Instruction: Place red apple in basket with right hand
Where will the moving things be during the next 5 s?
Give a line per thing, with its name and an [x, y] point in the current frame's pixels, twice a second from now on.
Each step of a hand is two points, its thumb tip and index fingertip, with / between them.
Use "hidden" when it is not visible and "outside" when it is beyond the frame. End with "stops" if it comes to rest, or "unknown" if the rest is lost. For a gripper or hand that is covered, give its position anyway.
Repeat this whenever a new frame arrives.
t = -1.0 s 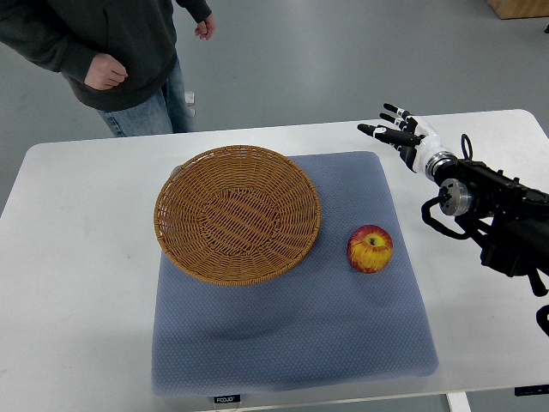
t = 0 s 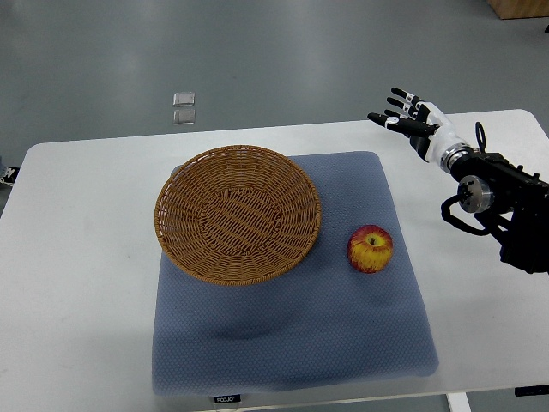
red apple: [370, 249] [370, 249] [370, 249] [370, 249] [370, 248] [371, 246] [352, 191] [264, 174] [259, 187] [262, 198] [259, 203]
white and black robot hand: [369, 116]/[388, 100] [371, 153]/[364, 121] [374, 191]/[341, 142] [380, 236]/[334, 190] [387, 271]/[334, 234] [386, 263]/[346, 236] [367, 210]/[327, 180] [279, 191]/[236, 167] [274, 203]/[234, 182] [279, 213]/[238, 193] [256, 199]/[201, 160]

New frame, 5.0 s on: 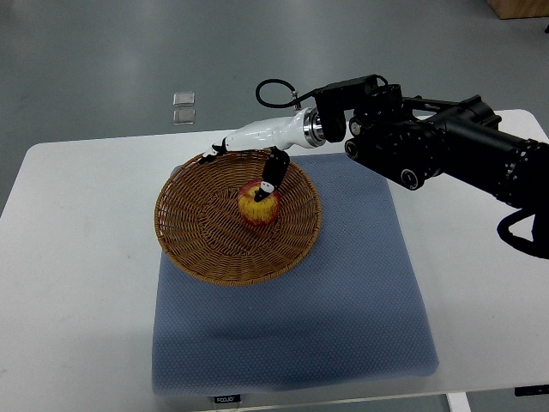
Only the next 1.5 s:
white and black robot hand: [256, 199]/[201, 161] [258, 129]/[238, 74] [318, 118]/[320, 85] [377, 106]/[401, 96]

